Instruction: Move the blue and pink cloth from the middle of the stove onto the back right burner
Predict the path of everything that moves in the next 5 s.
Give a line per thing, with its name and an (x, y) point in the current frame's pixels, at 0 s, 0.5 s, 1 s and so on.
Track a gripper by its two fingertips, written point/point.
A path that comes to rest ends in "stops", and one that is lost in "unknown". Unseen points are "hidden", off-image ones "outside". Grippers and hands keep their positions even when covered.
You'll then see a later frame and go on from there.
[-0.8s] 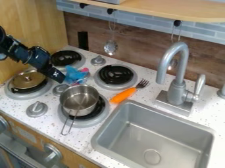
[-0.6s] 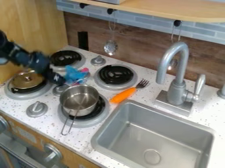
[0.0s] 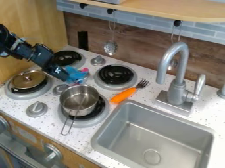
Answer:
blue and pink cloth: (76, 75) (76, 75) (75, 75) (75, 75) (74, 75) (72, 74) (70, 73) (73, 73) (79, 70) (89, 69) (102, 71)
black robot gripper: (65, 80)/(69, 75) (79, 76)/(83, 71) (85, 74)/(90, 70) (80, 74)/(87, 71) (78, 74)/(84, 72) (76, 77)/(82, 75) (75, 80)/(81, 78) (79, 80)/(84, 76) (86, 76)/(91, 72) (96, 73)/(102, 69) (109, 75)/(115, 70)

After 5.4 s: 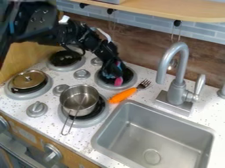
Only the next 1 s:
black robot gripper: (119, 77)/(125, 71) (119, 79)/(127, 72) (120, 81)/(130, 74)

